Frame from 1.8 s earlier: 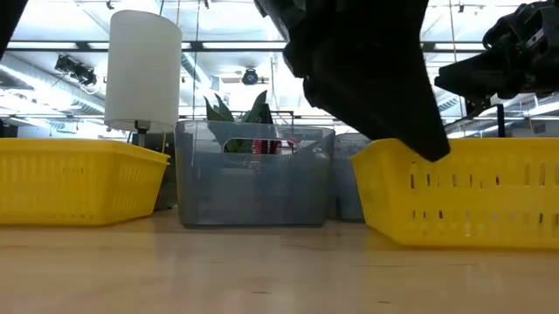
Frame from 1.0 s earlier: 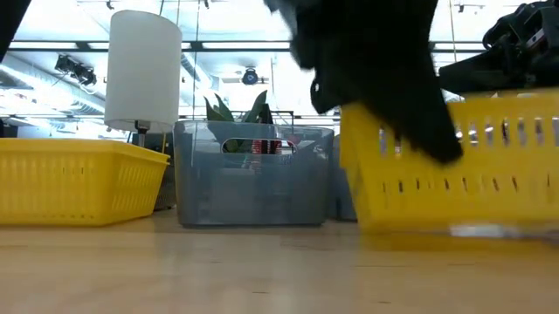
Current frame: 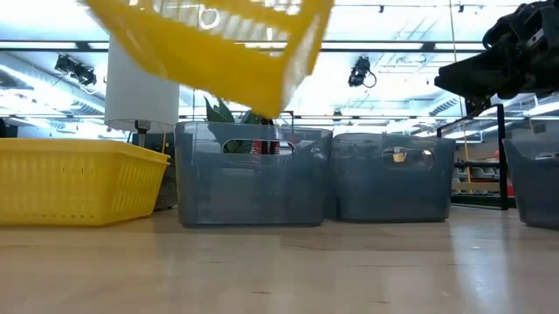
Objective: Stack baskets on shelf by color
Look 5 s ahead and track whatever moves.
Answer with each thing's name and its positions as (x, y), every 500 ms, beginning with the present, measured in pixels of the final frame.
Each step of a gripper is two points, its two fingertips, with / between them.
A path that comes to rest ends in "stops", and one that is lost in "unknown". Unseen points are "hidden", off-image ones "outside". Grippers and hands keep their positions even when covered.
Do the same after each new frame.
yellow plastic basket: (214, 26) (89, 51) (66, 117) (54, 172) stops
robot's left gripper: outside (53, 29)/(52, 28) (6, 93)/(2, 93) (28, 83)/outside outside outside outside outside outside outside (165, 18)/(165, 17)
robot's right gripper: (436, 75)/(431, 83) (436, 75)/(431, 83) (436, 75)/(431, 83) (436, 75)/(431, 83) (436, 75)/(431, 83) (439, 39)/(433, 51) outside/(443, 12) outside outside outside outside/(328, 14)

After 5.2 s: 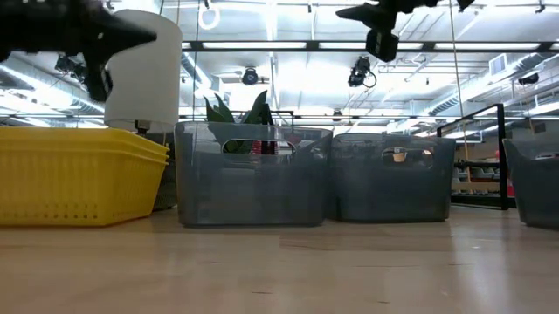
robot's left gripper: (155, 36)/(155, 36) (150, 53)/(150, 52) (146, 61)/(146, 61) (146, 63)/(146, 63) (147, 82)/(147, 81) (147, 84)/(147, 83) (147, 79)/(147, 75) stops
robot's right gripper: outside/(336, 13) (353, 6)/(353, 23) (381, 51)/(380, 63) (399, 82)/(394, 93) (421, 90)/(406, 108) (420, 94)/(401, 110) (430, 98)/(410, 113) (326, 3)/(313, 34) (248, 84)/(241, 102) (253, 170)/(246, 172) (254, 187)/(250, 188)

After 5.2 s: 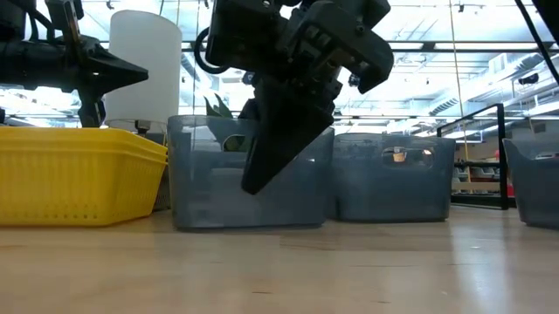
translucent gray bin: (250, 174) (258, 138) (288, 83) (354, 82) (386, 124) (388, 142) (391, 148) (390, 137) (388, 134) (386, 139) (383, 140)
translucent gray bin: (377, 179) (377, 179) (377, 179) (377, 179) (378, 179) (384, 178) (388, 178) (391, 179) (390, 179) stops
robot's right gripper: (255, 187)/(254, 187) (270, 147)/(270, 148) (291, 35)/(291, 36) (376, 70)/(376, 70) (416, 110)/(413, 112) (420, 112)/(410, 117) (410, 111)/(402, 115) (406, 110)/(405, 110) (384, 103)/(384, 103) (375, 97)/(373, 99) (369, 96)/(367, 99)

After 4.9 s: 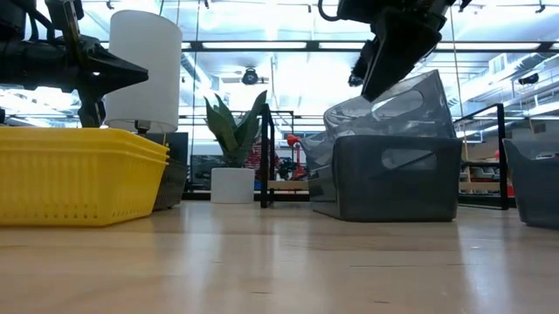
translucent gray bin: (383, 140) (383, 140) (381, 136) (379, 133) (367, 137) (366, 145) (369, 157) (370, 163) stops
translucent gray bin: (386, 179) (386, 179) (385, 179) (383, 179) (372, 179) stops
robot's right gripper: (370, 95)/(366, 100) (370, 95)/(365, 101) (385, 120)/(377, 125) (367, 100)/(367, 100) (353, 103)/(353, 103) (346, 107)/(344, 109) (363, 108)/(357, 117) (362, 92)/(354, 106) (363, 84)/(354, 103) (377, 69)/(363, 93) (377, 40)/(361, 67)

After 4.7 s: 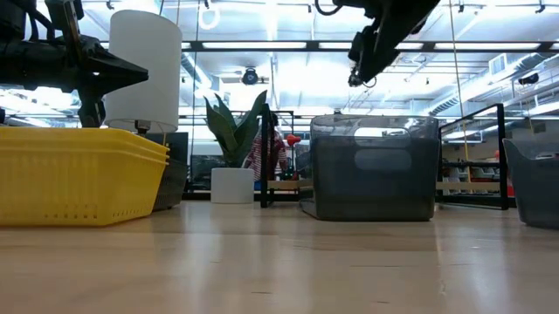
robot's right gripper: (380, 55)/(365, 81) (379, 48)/(365, 72) (414, 78)/(395, 98) (505, 75)/(482, 94) (551, 107)/(518, 125) outside/(526, 139) outside/(549, 140) outside/(542, 142) outside/(506, 103) outside/(523, 79) outside/(535, 97)

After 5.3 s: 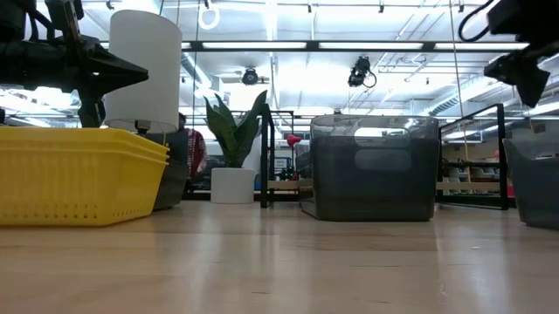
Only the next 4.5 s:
translucent gray bin: (556, 182) (556, 182) (556, 182) (556, 182) (556, 182) (555, 182) (554, 181) (557, 173) (544, 111) (498, 37)
robot's right gripper: outside/(533, 107) outside/(526, 113) (557, 98)/(517, 120) outside/(545, 176) outside outside outside outside outside (478, 94)/(478, 95)

